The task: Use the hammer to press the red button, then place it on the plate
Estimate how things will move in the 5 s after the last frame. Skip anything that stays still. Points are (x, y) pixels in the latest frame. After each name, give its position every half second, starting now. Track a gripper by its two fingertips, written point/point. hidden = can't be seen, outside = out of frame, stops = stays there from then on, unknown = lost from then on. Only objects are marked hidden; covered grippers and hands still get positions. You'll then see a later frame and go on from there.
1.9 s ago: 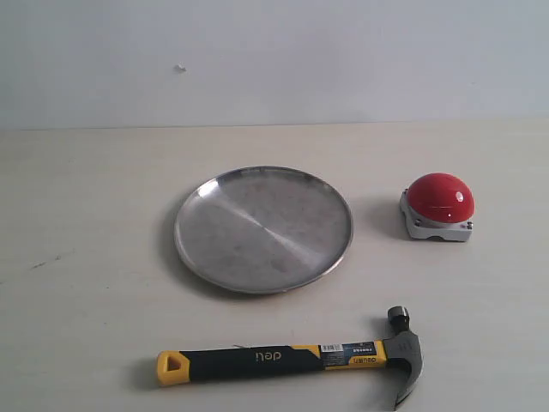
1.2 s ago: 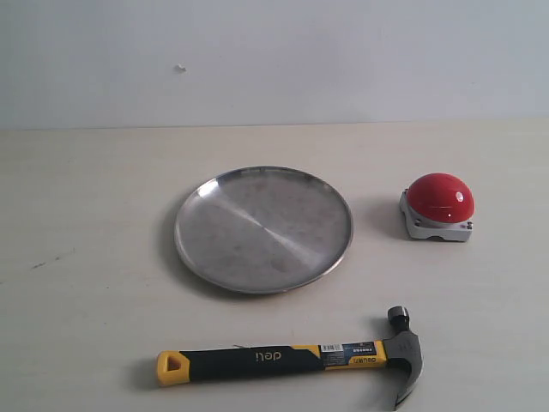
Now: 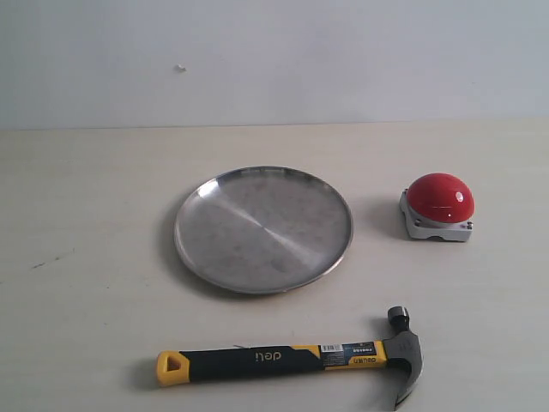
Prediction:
black and yellow claw hammer: (293, 359) (293, 359) (293, 359) (293, 359) (293, 359) (293, 359) (293, 359) (293, 357) (293, 348) (292, 342) (292, 323)
robot's left gripper: outside outside (151, 250)/(151, 250) (270, 288)/(270, 288) (329, 319)/(334, 337) (332, 319)/(347, 383) (337, 315)/(352, 377) (334, 333)/(347, 394) (335, 334)/(346, 383) (337, 338)/(342, 364) (342, 322)/(349, 349)

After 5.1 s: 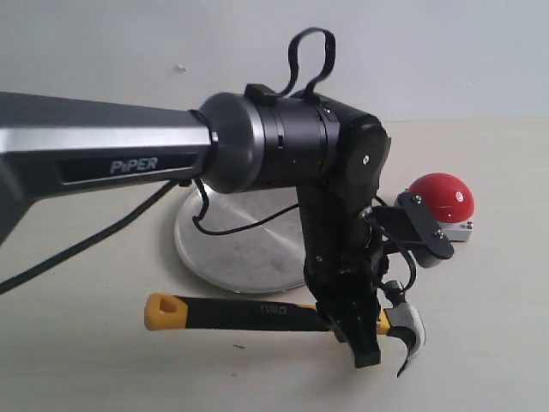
black and yellow claw hammer: (292, 318) (306, 227) (275, 167) (196, 149) (115, 132) (92, 137) (70, 142) (68, 141) (65, 139) (61, 129) (58, 124)
robot's left gripper: (343, 311)/(351, 338) (353, 221)/(369, 246) (346, 129)/(371, 149) (275, 50)/(307, 60) (112, 15)/(137, 10) (87, 39)/(110, 36) (86, 39)/(109, 36) (83, 39)/(105, 35) (78, 39)/(100, 34) (73, 31)/(95, 24) (69, 26)/(91, 17)
robot's right gripper: outside outside outside outside outside outside outside outside (332, 314)/(333, 314) (276, 352)/(277, 352) (230, 323)/(231, 323)

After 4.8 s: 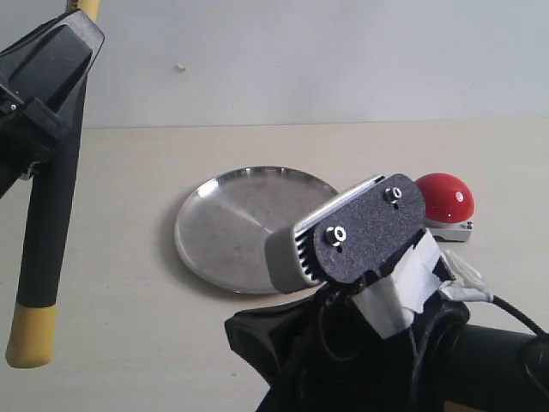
black and yellow claw hammer: (58, 124) (57, 124) (57, 124) (57, 123) (56, 122) (55, 122) (53, 121) (50, 105) (43, 98) stops
robot's left gripper: (70, 26)/(92, 17) (68, 25)/(89, 16) (67, 26)/(89, 16) (67, 25)/(88, 16) (66, 24)/(88, 15) (64, 22)/(86, 14) (62, 21)/(87, 16) outside outside stops
robot's right gripper: (229, 334)/(230, 334) (220, 330)/(221, 329) (163, 307)/(176, 299) (293, 285)/(294, 284) (256, 240)/(257, 240) (210, 338)/(210, 338) (213, 238)/(214, 238) (107, 249)/(172, 219) (12, 222)/(93, 200) outside/(56, 178) outside/(42, 182)

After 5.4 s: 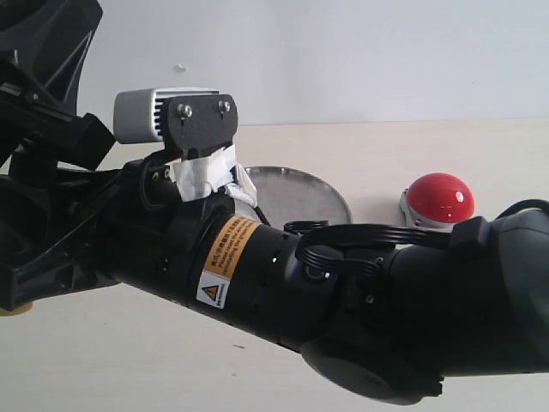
black and yellow claw hammer: (42, 96) (54, 101) (67, 106) (111, 111) (155, 116) (205, 119) (281, 112) (356, 105) (431, 106) (493, 133) (496, 133)
robot's right gripper: outside/(27, 182) outside/(29, 182) (1, 202)/(38, 195) (40, 226)/(75, 220) (94, 248)/(127, 235) (146, 244)/(180, 224) (228, 270)/(257, 242) (302, 266)/(327, 239) (504, 183)/(538, 170) (525, 203)/outside (527, 204)/outside

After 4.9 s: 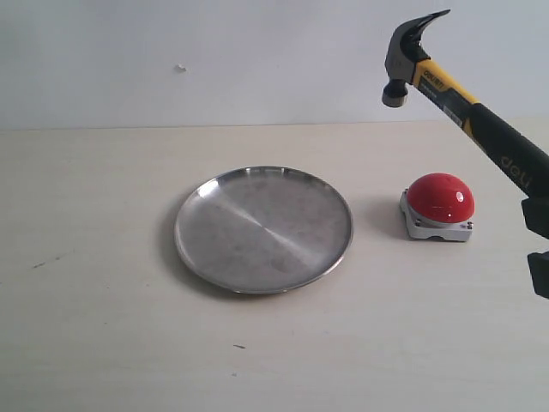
black and yellow claw hammer: (495, 136) (502, 122) (510, 109) (515, 103) (506, 118) (493, 137) (482, 155) (484, 169) (530, 160) (527, 189) (513, 190)
robot's right gripper: (527, 204)/outside (531, 190)/outside (535, 179)/outside (539, 171)/outside (547, 176)/outside (539, 193)/outside (518, 195)/outside (496, 201)/(524, 200) outside (531, 241)/outside (515, 243)/(543, 245)

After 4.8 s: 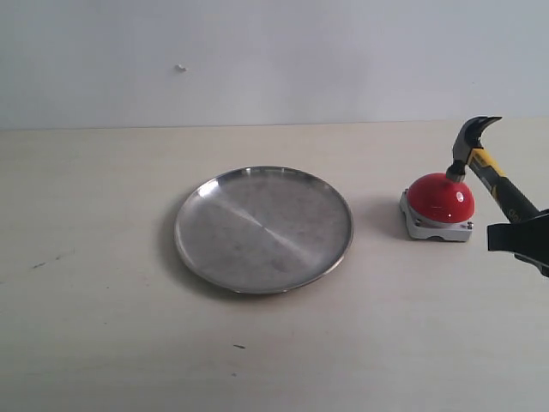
black and yellow claw hammer: (513, 199) (513, 176) (516, 155) (498, 174) (410, 164) (323, 153) (305, 171) (287, 188) (269, 206) (266, 212) (261, 230)
red dome button on grey base: (437, 207) (437, 207) (437, 207) (411, 232) stops
robot's right gripper: (518, 243)/(546, 245) (520, 216)/(547, 218) (520, 204)/outside (503, 209)/(531, 211) (429, 124)/(454, 131) (311, 185)/(331, 190) (258, 196)/(275, 202) (255, 217)/(271, 222) (258, 231)/(274, 236) (256, 234)/(272, 239) (247, 227)/(274, 236)

